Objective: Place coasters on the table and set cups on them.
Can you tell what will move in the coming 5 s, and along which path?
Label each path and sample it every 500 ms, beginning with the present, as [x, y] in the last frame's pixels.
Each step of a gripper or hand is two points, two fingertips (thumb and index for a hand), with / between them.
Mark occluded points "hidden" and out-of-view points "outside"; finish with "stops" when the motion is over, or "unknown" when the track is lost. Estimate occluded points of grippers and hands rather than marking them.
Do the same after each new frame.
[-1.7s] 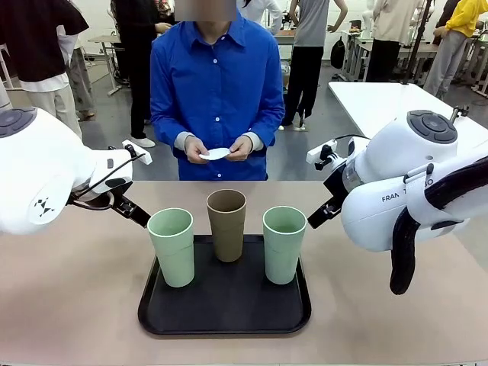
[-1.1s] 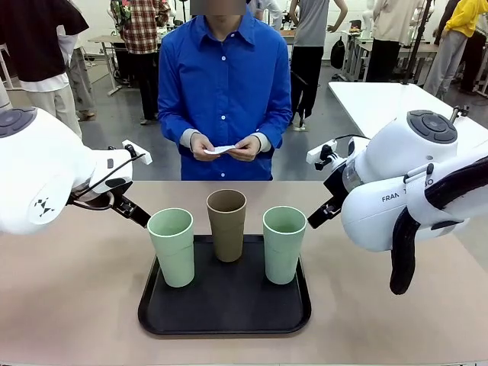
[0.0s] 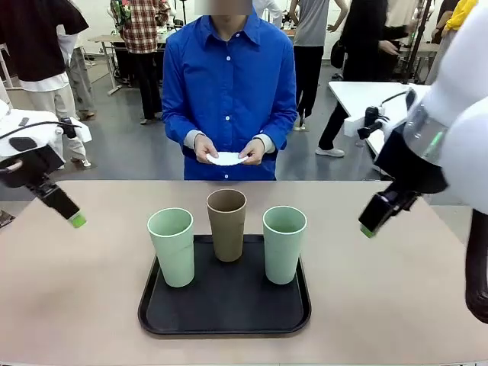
white scalloped coaster: [230, 159] [229, 158] [227, 158] [226, 158] [247, 164] [299, 180] [350, 196] [375, 210] [375, 215] stops
stack of white coasters: [223, 159] [222, 158] [221, 158] [220, 158] [220, 157] [222, 154] [223, 151] [223, 151] [224, 151] [217, 152] [213, 153]
hand on the left: [217, 156]/[213, 162] [216, 156]/[213, 162] [214, 156]/[212, 162] [213, 157]/[211, 162] [213, 156]/[213, 161] [214, 153]/[218, 159] [215, 151]/[223, 156] [216, 151]/[225, 156] [217, 150]/[226, 156] [211, 151]/[218, 157] [207, 152]/[213, 158]
hand on the right: [239, 156]/[243, 162] [239, 157]/[242, 163] [238, 157]/[241, 163] [238, 157]/[241, 163] [255, 162]/[259, 167] [301, 175]/[308, 177] [347, 188]/[356, 186] [370, 199]/[379, 196] [348, 187]/[359, 193] [260, 161]/[257, 168] [222, 151]/[214, 159]
robot's left gripper: [79, 226]/[59, 207] [72, 230]/[53, 211] [56, 204]/[57, 205] outside/[21, 194] outside/[1, 201] outside stops
robot's right gripper: [402, 210]/[368, 234] [402, 209]/[368, 233] [425, 219]/[399, 207] [482, 203]/[486, 155] outside outside [485, 227]/[486, 190] stops

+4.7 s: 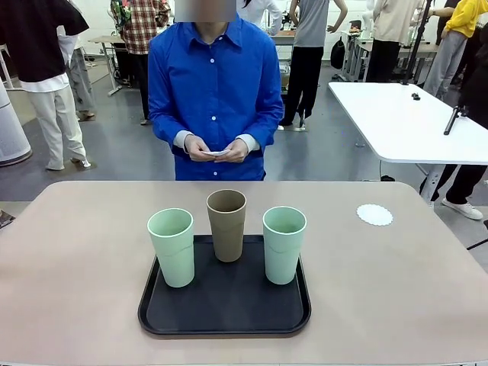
stack of white coasters: [215, 153] [211, 154] [219, 152] [225, 153] stops
hand on the left: [209, 151]/[215, 157] [205, 153]/[211, 158] [212, 151]/[218, 157] [219, 152]/[222, 157] stops
hand on the right: [225, 150]/[216, 159] [220, 152]/[212, 159] [225, 150]/[219, 157] [231, 151]/[226, 158] [234, 151]/[229, 157] [236, 149]/[229, 156] [237, 148]/[230, 156] stops
robot's right gripper: [486, 226]/outside outside/[486, 192] [460, 174]/[445, 170] [377, 186]/[365, 202] [369, 198]/[359, 217] [367, 189]/[364, 206] [371, 194]/[382, 203] [356, 218]/[367, 240] [349, 216]/[356, 238] [350, 216]/[357, 237] [339, 222]/[347, 245]

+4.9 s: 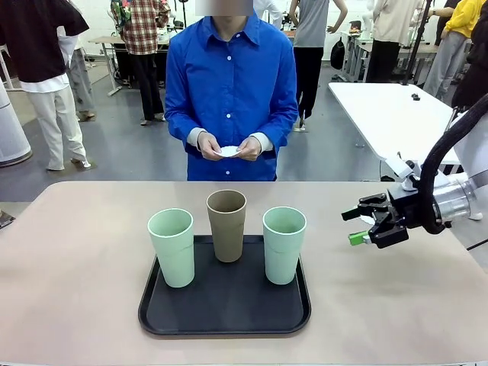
robot's right gripper: [342, 219]/[349, 241] [329, 229]/[341, 255] [309, 232]/[320, 257] [298, 232]/[310, 256] [299, 232]/[310, 256] [297, 233]/[309, 257] [292, 234]/[303, 257] [284, 238]/[296, 261] [277, 239]/[290, 262] [273, 242]/[288, 265] [267, 246]/[283, 269]

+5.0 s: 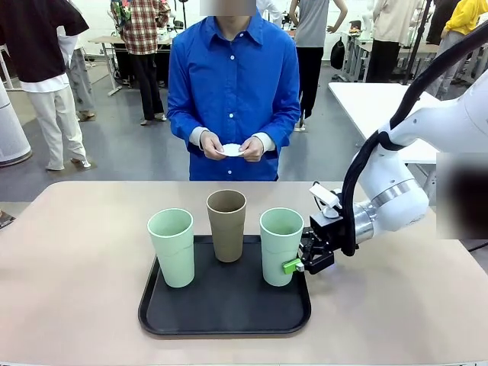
light green cup: [280, 246] [278, 244] [291, 201] [305, 157] [309, 131] [315, 128] [332, 116] [379, 99] [396, 98] [400, 104] [404, 111]
robot's right gripper: [267, 246]/[283, 269] [263, 258]/[265, 260] [274, 234]/[285, 254] [294, 166]/[303, 185] [290, 142]/[295, 161] [289, 142]/[295, 161] [312, 126]/[315, 141] [365, 107]/[363, 114] [383, 106]/[380, 111] [391, 105]/[388, 111] [390, 105]/[388, 111]

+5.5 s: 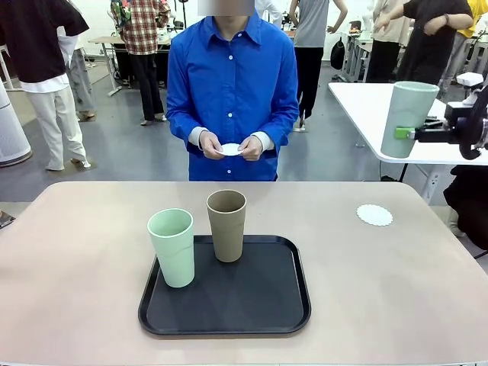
light green cup: [408, 118] [392, 152] [386, 171] [386, 175] [388, 176] [386, 181] [383, 186] [383, 189] stops
robot's right gripper: [390, 126]/[394, 133] [376, 156]/[383, 166] [369, 177]/[380, 187] [369, 179]/[380, 190] [370, 180]/[382, 192] [370, 184]/[383, 198] [365, 189]/[378, 202] [367, 191]/[379, 203] stops

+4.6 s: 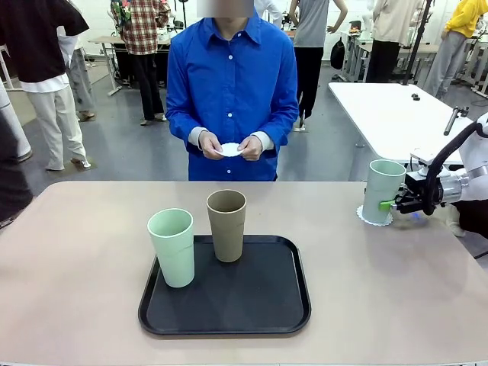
robot's right gripper: [365, 192]/[379, 206] [365, 192]/[379, 206] [366, 194]/[380, 208] [367, 195]/[382, 208] [370, 194]/[385, 208] [380, 190]/[395, 204] [398, 183]/[412, 195] [431, 183]/[434, 193] [427, 184]/[422, 189] [431, 167]/[407, 174] [443, 167]/[415, 173]

